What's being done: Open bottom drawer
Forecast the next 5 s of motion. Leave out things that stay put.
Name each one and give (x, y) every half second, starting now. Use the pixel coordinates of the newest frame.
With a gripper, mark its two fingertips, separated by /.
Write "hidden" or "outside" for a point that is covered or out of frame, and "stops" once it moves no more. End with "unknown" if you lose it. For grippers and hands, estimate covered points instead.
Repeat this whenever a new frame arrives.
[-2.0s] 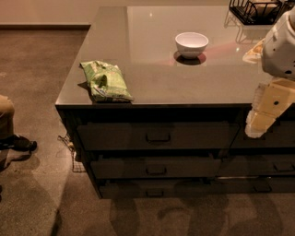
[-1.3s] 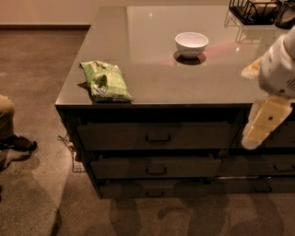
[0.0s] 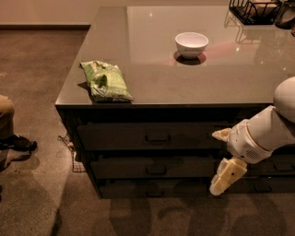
robot gripper with yellow fingers: (212, 135)/(213, 193) (204, 152)/(205, 207) (190, 169)/(194, 221) (182, 177)/(187, 228) (184, 183)/(187, 231) (186, 189)/(187, 234) (185, 190)/(186, 233) (184, 190)/(185, 232) (181, 189)/(182, 229) (177, 184)/(177, 223) (173, 181)/(174, 218)

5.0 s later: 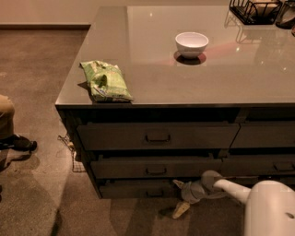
dark gray drawer with black handle: (154, 189) (154, 189) (154, 189) (154, 192) (153, 199) (153, 202) (153, 205) stops
robot gripper with yellow fingers: (173, 181)/(174, 218) (172, 178)/(172, 213) (172, 180)/(171, 207) (172, 187)/(171, 204) (171, 203)/(171, 211) (171, 210)/(171, 215) (171, 218)/(171, 220) (173, 230)/(174, 231) (177, 234)/(178, 234) (177, 234)/(177, 234) (179, 224)/(182, 234)

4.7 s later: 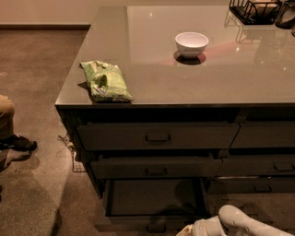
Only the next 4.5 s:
dark gray drawer with black handle: (153, 206) (153, 206) (153, 206) (153, 206) (154, 207) (154, 210) stops
robot gripper with yellow fingers: (177, 234)/(177, 234) (180, 218)/(184, 234) (182, 207)/(184, 234) (177, 210)/(181, 234) (175, 215)/(178, 234) (175, 225)/(177, 234) (177, 230)/(179, 234) (177, 231)/(179, 234) (178, 226)/(181, 234) (179, 217)/(183, 234)

